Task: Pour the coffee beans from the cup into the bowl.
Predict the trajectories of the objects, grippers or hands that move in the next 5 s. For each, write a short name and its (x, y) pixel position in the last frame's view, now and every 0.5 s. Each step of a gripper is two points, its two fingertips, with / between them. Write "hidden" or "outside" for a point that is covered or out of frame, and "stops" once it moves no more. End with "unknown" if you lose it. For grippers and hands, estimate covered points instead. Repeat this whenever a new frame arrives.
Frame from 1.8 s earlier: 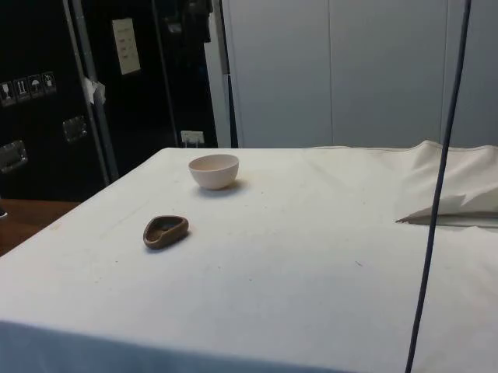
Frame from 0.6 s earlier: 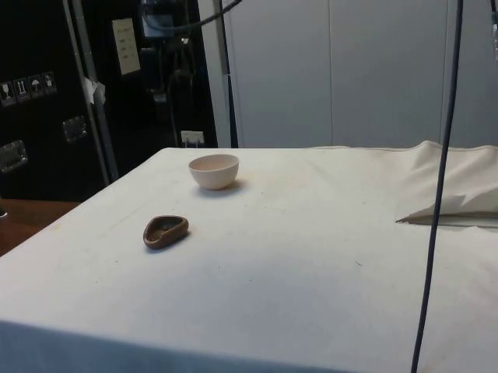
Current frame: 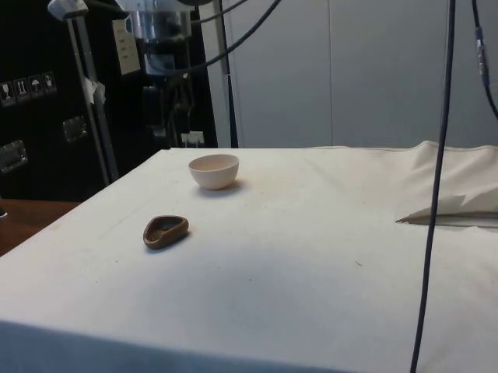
robot gripper: (164, 149)/(184, 133) (168, 166)/(187, 148) (165, 175)/(186, 158) (164, 185)/(186, 168) (162, 199)/(185, 182) (162, 210)/(184, 192) (161, 219)/(184, 201) (161, 223)/(184, 205) (162, 225)/(185, 207) (164, 226)/(184, 210) (171, 224)/(179, 216)

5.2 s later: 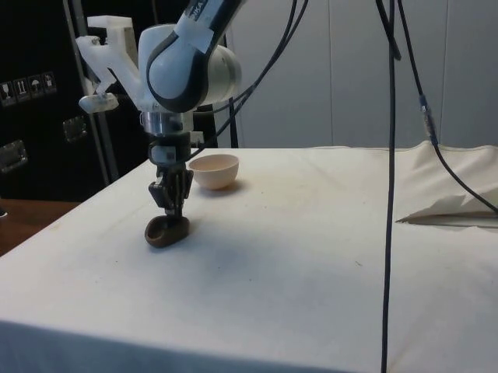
small brown cup: (167, 231) (162, 218) (157, 204) (154, 188) (154, 171) (156, 155) (165, 145) (180, 139) (194, 137) (207, 136) (215, 134)
robot gripper: (174, 223)/(177, 218) (169, 212)/(173, 207) (164, 197)/(168, 193) (161, 183)/(165, 178) (161, 166)/(165, 162) (162, 150)/(166, 145) (170, 140)/(174, 136) (184, 134)/(188, 131) (198, 132)/(202, 128) (209, 131)/(213, 127) (218, 130)/(221, 126)

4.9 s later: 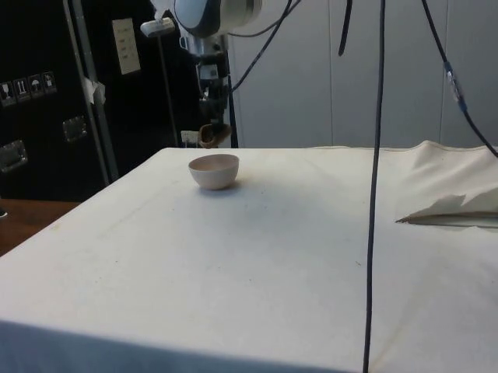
small brown cup: (214, 135) (220, 131) (220, 128) (220, 125) (220, 126) (220, 127) (219, 129) (217, 129) (216, 126) (216, 118) (214, 115)
robot gripper: (216, 131)/(219, 127) (223, 126)/(226, 122) (222, 123)/(225, 119) (222, 120)/(225, 116) (222, 121)/(225, 117) (221, 122)/(224, 118) (221, 123)/(224, 119) (219, 124)/(222, 120) (218, 120)/(221, 116) (217, 113)/(220, 109) (214, 110)/(217, 105)

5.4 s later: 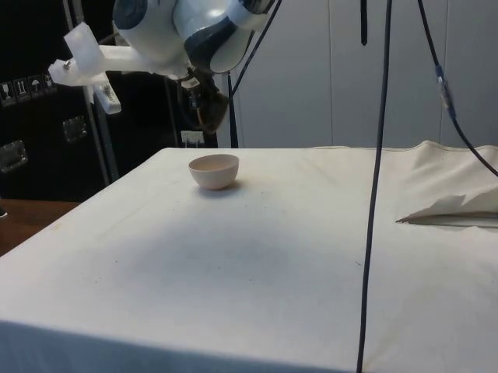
small brown cup: (212, 113) (210, 109) (208, 106) (206, 103) (203, 99) (201, 94) (200, 89) (199, 82) (197, 76) (197, 71) (197, 71)
robot gripper: (212, 107)/(216, 103) (210, 104)/(213, 99) (207, 101)/(210, 96) (204, 97)/(207, 92) (201, 93)/(204, 89) (199, 89)/(201, 84) (197, 84)/(199, 79) (195, 78)/(197, 73) (194, 71)/(195, 67) (193, 67)/(195, 62) (193, 67)/(195, 62)

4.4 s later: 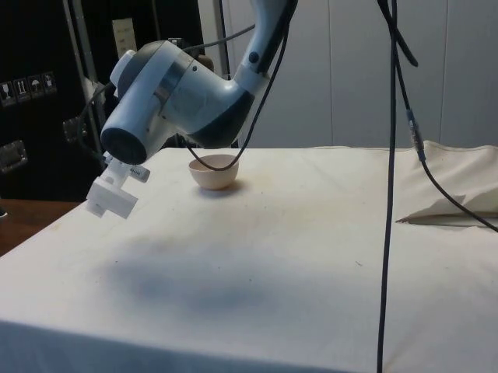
small brown cup: (197, 71) (197, 71) (197, 71) (199, 77) (200, 84) (201, 90) (202, 94) (202, 97) (202, 101) (201, 106) (200, 110)
robot gripper: (193, 67)/(195, 62) (193, 67)/(195, 62) (193, 67)/(195, 62) (195, 72)/(196, 67) (196, 79)/(198, 74) (198, 85)/(200, 80) (199, 89)/(202, 84) (200, 92)/(202, 87) (200, 95)/(202, 91) (199, 100)/(202, 95) (199, 104)/(202, 99)

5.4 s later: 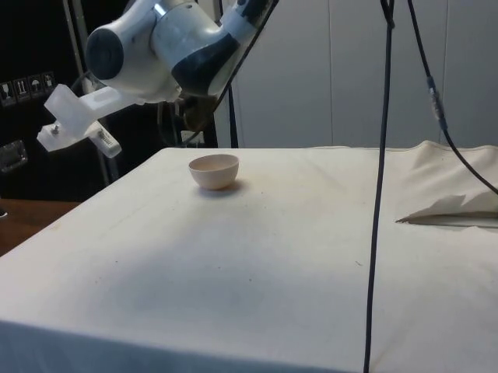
small brown cup: (198, 113) (196, 117) (194, 115) (192, 119) (188, 125) (185, 134) (182, 144) (179, 153) (175, 163) (171, 172) (167, 181)
robot gripper: (197, 107)/(200, 103) (195, 110)/(198, 106) (193, 109)/(197, 105) (191, 112)/(194, 107) (188, 118)/(192, 114) (185, 127)/(189, 122) (182, 136)/(186, 131) (179, 145)/(183, 141) (176, 155)/(179, 151) (172, 165)/(176, 160) (169, 173)/(173, 169)

